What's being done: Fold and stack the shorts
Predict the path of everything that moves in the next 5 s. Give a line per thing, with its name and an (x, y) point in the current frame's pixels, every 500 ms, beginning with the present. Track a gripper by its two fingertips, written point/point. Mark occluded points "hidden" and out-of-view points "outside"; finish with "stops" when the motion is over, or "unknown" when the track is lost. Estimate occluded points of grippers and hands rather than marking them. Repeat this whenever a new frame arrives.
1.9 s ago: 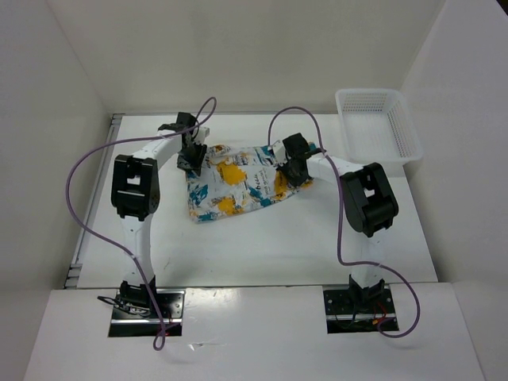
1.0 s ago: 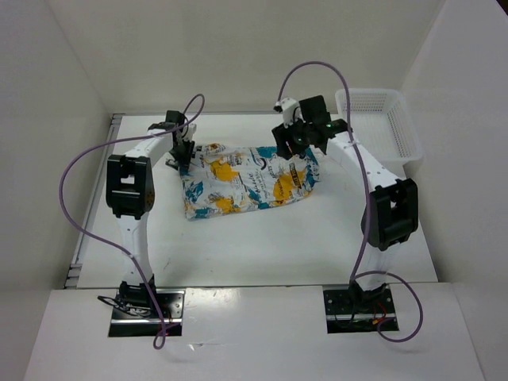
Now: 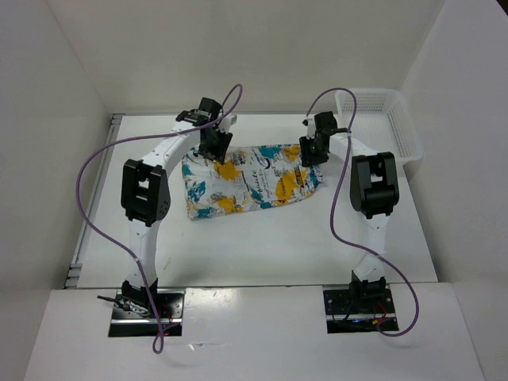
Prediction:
white, teal and yellow printed shorts: (245, 178) (258, 178) (265, 181) (261, 182) (261, 182) (254, 181) (249, 177) (257, 178) (260, 180) stops
robot's left gripper: (215, 161)/(224, 164) (246, 170)/(254, 174) (233, 170)/(244, 174) (197, 184)/(212, 186) (204, 184)/(204, 184) (194, 177)/(194, 177) (194, 159)/(194, 159) (263, 147)/(263, 147) (278, 164)/(278, 164) (293, 182)/(303, 190) (228, 166)/(243, 170)
robot's right gripper: (303, 166)/(310, 165) (308, 165)/(309, 165) (322, 166)/(322, 166) (320, 180)/(321, 180) (311, 179)/(330, 175) (308, 153)/(309, 152) (285, 179)/(285, 179) (261, 177)/(261, 177) (321, 141)/(321, 141) (330, 145)/(331, 144) (277, 136)/(283, 132)

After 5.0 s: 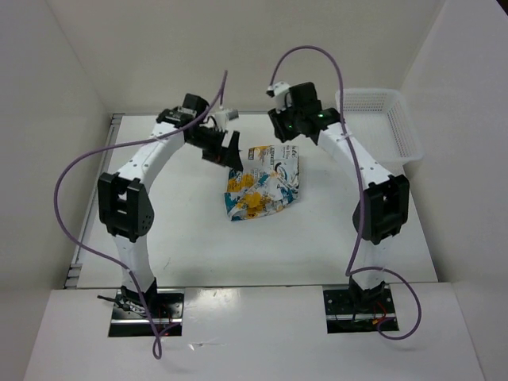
white, teal and yellow printed shorts: (262, 182) (262, 182) (260, 185) (260, 186) (260, 187) (260, 189) (266, 192) stops
robot's left gripper: (228, 166)/(243, 170) (220, 196)/(237, 200) (227, 202)/(229, 202) (223, 202)/(236, 202) (222, 179)/(235, 182) (226, 172)/(240, 174) (228, 170)/(240, 173) (233, 172)/(235, 173) stops
robot's right gripper: (276, 136)/(283, 132) (258, 168)/(258, 168) (270, 191)/(270, 191) (284, 211)/(284, 211) (259, 180)/(259, 180) (260, 192)/(260, 192) (274, 217)/(274, 217) (278, 220)/(278, 220) (245, 216)/(249, 201) (249, 214)/(249, 214) (249, 219)/(250, 215)

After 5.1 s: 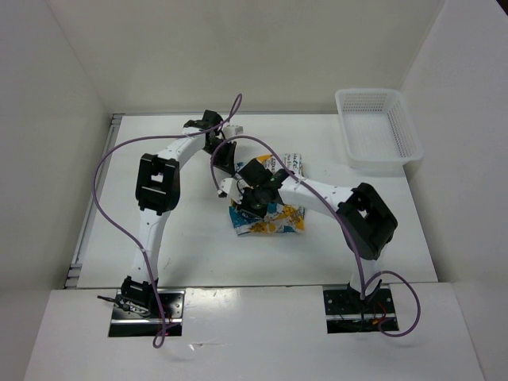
white, teal and yellow printed shorts: (268, 194) (267, 191) (266, 191) (266, 191) (266, 191) (266, 192) (269, 185) (268, 183) stops
robot's left gripper: (235, 174)/(235, 174) (234, 167)/(234, 167) (234, 166)/(234, 166) (235, 167)/(235, 167) (227, 156)/(237, 158) (237, 209)/(241, 211) (234, 218)/(238, 220) (233, 214)/(244, 220) (234, 197)/(245, 202) (230, 189)/(241, 194) (225, 181)/(238, 187)
robot's right gripper: (250, 217)/(250, 217) (253, 233)/(253, 233) (246, 228)/(246, 218) (232, 215)/(234, 208) (246, 199)/(248, 193) (283, 187)/(284, 185) (282, 170)/(282, 170) (278, 168)/(284, 166) (286, 174)/(287, 174) (290, 214)/(290, 214) (296, 213)/(296, 213)

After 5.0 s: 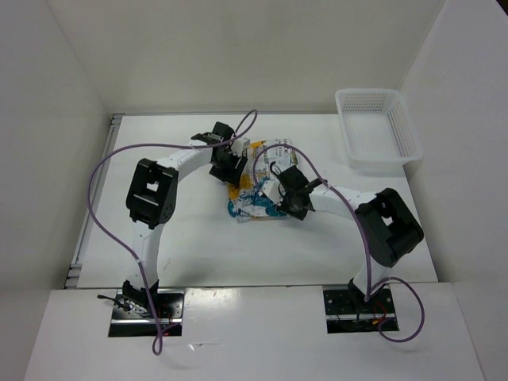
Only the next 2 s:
robot's left gripper: (224, 181)/(237, 186) (219, 175)/(233, 181) (200, 145)/(219, 151) (121, 155)/(146, 152) (114, 153)/(139, 150)
robot's right gripper: (296, 214)/(296, 214) (283, 195)/(283, 195) (356, 149)/(376, 142) (363, 168)/(392, 167) (367, 172)/(397, 174)

